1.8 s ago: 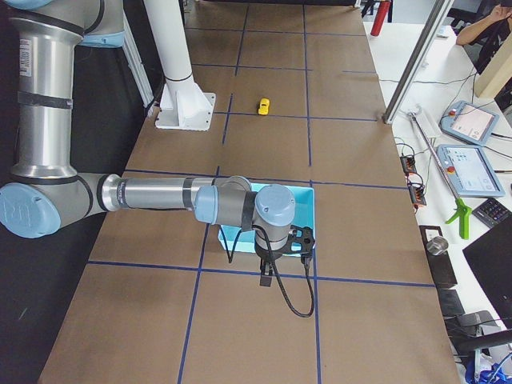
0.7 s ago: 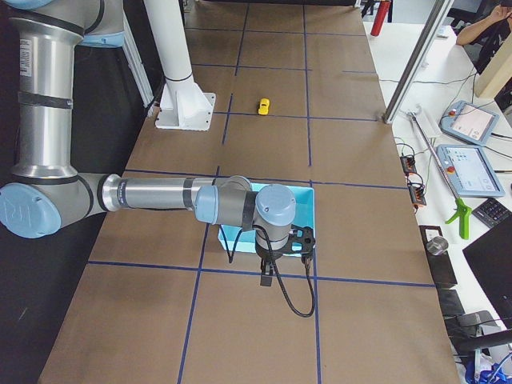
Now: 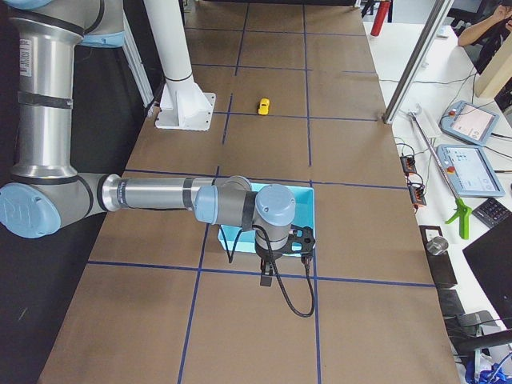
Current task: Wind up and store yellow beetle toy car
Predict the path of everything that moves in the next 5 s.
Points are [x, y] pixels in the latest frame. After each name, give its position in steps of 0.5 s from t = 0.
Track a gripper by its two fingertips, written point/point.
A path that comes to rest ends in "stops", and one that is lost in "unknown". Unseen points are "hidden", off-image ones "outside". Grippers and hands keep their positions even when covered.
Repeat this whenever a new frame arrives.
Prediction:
robot's left gripper: outside outside outside [306, 7]/[294, 12] [294, 40]/[277, 41] [277, 63]/[260, 62] [276, 83]/[258, 81] [275, 97]/[257, 95] [276, 102]/[258, 101] [275, 107]/[258, 105] [274, 108]/[257, 107]

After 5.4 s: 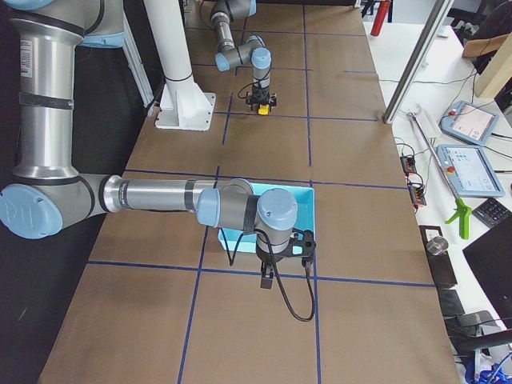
yellow beetle toy car: [264, 106] [264, 106] [263, 106] [265, 105] [271, 103] [273, 104] [273, 105] [273, 104] [275, 102] [277, 99] [279, 94]
robot's left gripper: [274, 109]/[257, 107] [273, 109]/[257, 108] [272, 109]/[260, 108] [275, 107]/[266, 106] [281, 106]/[272, 105] [283, 107]/[273, 107] [282, 109]/[272, 108] [283, 108]/[273, 107] [284, 106]/[274, 106] [286, 102]/[277, 102] [288, 97]/[279, 97]

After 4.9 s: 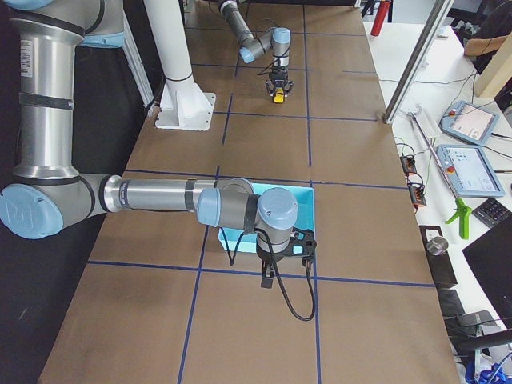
yellow beetle toy car: [279, 95] [280, 91] [281, 87] [277, 98] [274, 109] [264, 139] [255, 170] [251, 182] stops
robot's left gripper: [288, 99]/[279, 98] [289, 94]/[280, 93] [290, 88]/[281, 88] [293, 79]/[284, 79] [299, 71]/[283, 70] [303, 63]/[288, 63] [306, 53]/[291, 53] [309, 33]/[295, 35] [310, 9]/[302, 15] outside outside
robot's right gripper: [270, 252]/[266, 281] [270, 251]/[267, 280] [270, 248]/[267, 277] [271, 248]/[268, 277] [270, 248]/[267, 277] [270, 248]/[267, 277] [270, 248]/[267, 277] [271, 247]/[268, 277] [270, 247]/[268, 277] [274, 245]/[273, 274] [277, 242]/[280, 272]

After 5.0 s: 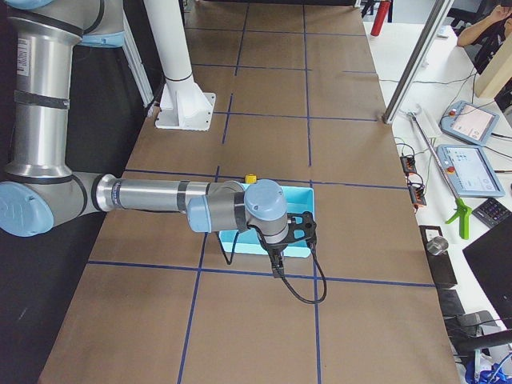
yellow beetle toy car: [251, 182] [251, 182] [251, 182] [251, 182] [251, 182] [251, 182] [251, 182] [251, 182] [251, 182] [252, 175] [253, 164]
robot's right gripper: [277, 242]/[280, 271] [279, 230]/[285, 258] [277, 206]/[292, 227] [266, 167]/[285, 178] [245, 159]/[266, 165] [240, 170]/[261, 171] [240, 178]/[261, 175] [239, 183]/[259, 180] [240, 186]/[260, 183] [247, 187]/[257, 185] [247, 163]/[258, 161]

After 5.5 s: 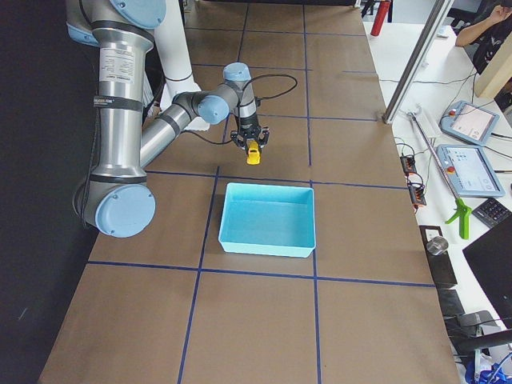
yellow beetle toy car: [254, 153] [260, 179] [267, 205] [271, 223] [270, 223] [269, 223] [269, 223] hidden hidden hidden hidden
robot's right gripper: [254, 163]/[266, 162] [265, 202]/[277, 202] [266, 224]/[278, 224] [265, 222]/[277, 222] [265, 221]/[277, 221] [258, 216]/[281, 216] [255, 213]/[280, 217] [250, 229]/[270, 250] [252, 244]/[252, 274] [255, 256]/[249, 285] [259, 262]/[253, 291]

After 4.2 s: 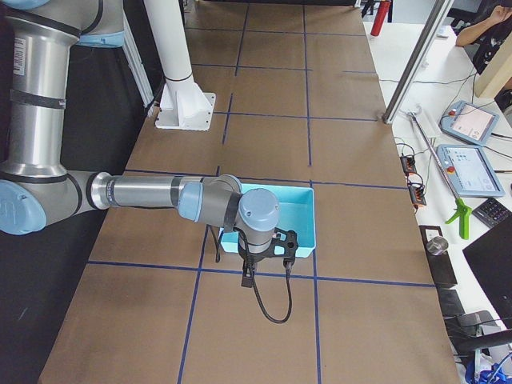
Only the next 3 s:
robot's right gripper: [253, 250]/[249, 280] [256, 259]/[250, 288] [259, 262]/[253, 292] stops

